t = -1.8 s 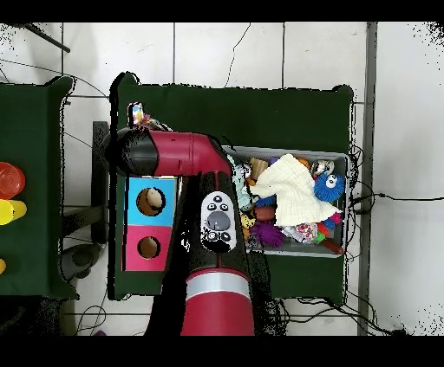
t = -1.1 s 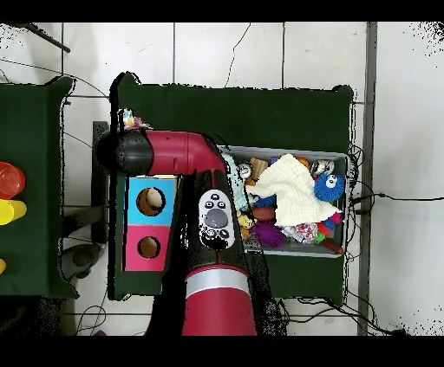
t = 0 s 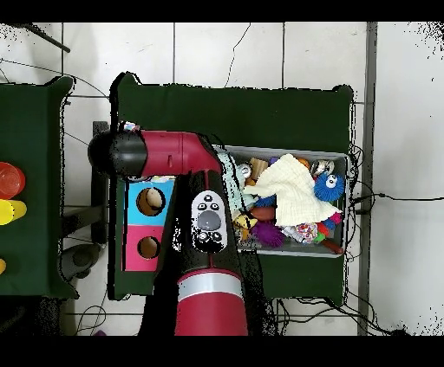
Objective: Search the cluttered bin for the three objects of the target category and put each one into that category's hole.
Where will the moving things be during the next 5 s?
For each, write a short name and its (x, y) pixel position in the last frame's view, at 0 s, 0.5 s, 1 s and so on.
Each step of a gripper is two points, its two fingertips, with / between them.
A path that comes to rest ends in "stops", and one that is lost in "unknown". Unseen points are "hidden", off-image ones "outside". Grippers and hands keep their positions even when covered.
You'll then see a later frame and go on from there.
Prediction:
robot gripper: (138, 152)/(146, 152) (132, 156)/(141, 156) (140, 156)/(148, 156) (139, 154)/(151, 154) (135, 152)/(155, 152) (135, 151)/(155, 151) (132, 149)/(153, 149) (125, 147)/(147, 147) (123, 145)/(147, 145) (126, 145)/(150, 145) (127, 146)/(150, 146)

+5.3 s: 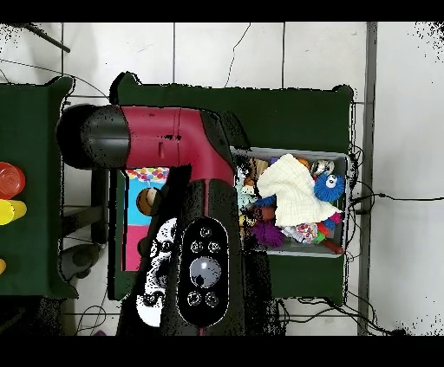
robot gripper: (128, 147)/(151, 147) (131, 149)/(154, 149) (133, 150)/(155, 150) (134, 152)/(157, 152) (136, 156)/(158, 156) (138, 157)/(159, 157) (140, 155)/(161, 155) (140, 155)/(161, 155) (141, 157)/(162, 157) (142, 159)/(162, 159) (144, 160)/(163, 160)

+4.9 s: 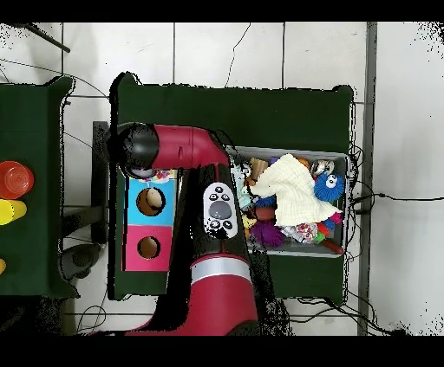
robot gripper: (144, 160)/(163, 160) (143, 159)/(161, 159) (140, 158)/(159, 158) (136, 157)/(157, 157) (135, 156)/(157, 156) (139, 154)/(161, 154) (144, 151)/(166, 151) (143, 147)/(164, 147) (140, 143)/(161, 143) (139, 143)/(159, 143) (139, 146)/(159, 146)

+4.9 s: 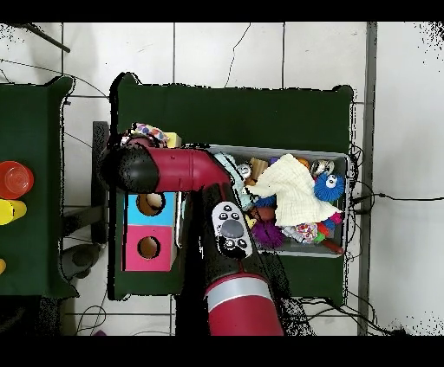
polka-dot cloth: (149, 151) (149, 153) (149, 156) hidden hidden hidden (150, 159) (150, 158) (151, 160) hidden hidden
robot gripper: (139, 145)/(159, 145) (140, 152)/(159, 152) (141, 160)/(160, 160) (142, 166)/(161, 166) (140, 166)/(159, 166) (134, 164)/(154, 164) (134, 161)/(153, 161) (139, 159)/(158, 159) (145, 159)/(163, 159) stops

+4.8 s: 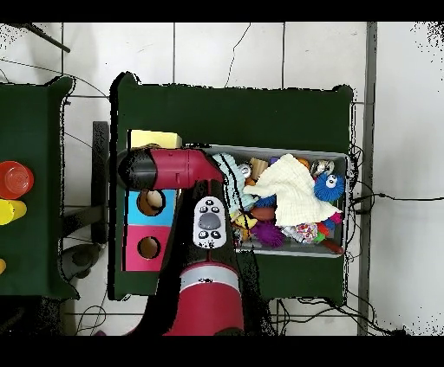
robot gripper: (145, 159)/(163, 159) (141, 157)/(161, 157) (139, 158)/(160, 158) (141, 162)/(162, 162) (144, 170)/(165, 170) (145, 173)/(166, 173) (146, 171)/(165, 171) (146, 171)/(166, 171) (146, 170)/(166, 170) (146, 170)/(165, 170) (144, 167)/(162, 167)

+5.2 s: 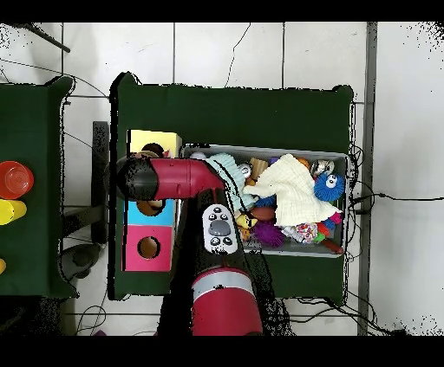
robot gripper: (144, 165)/(162, 165) (144, 165)/(162, 165) (140, 159)/(159, 159) (136, 157)/(157, 157) (137, 166)/(157, 166) (140, 177)/(160, 177) (142, 182)/(161, 182) (141, 183)/(160, 183) stops

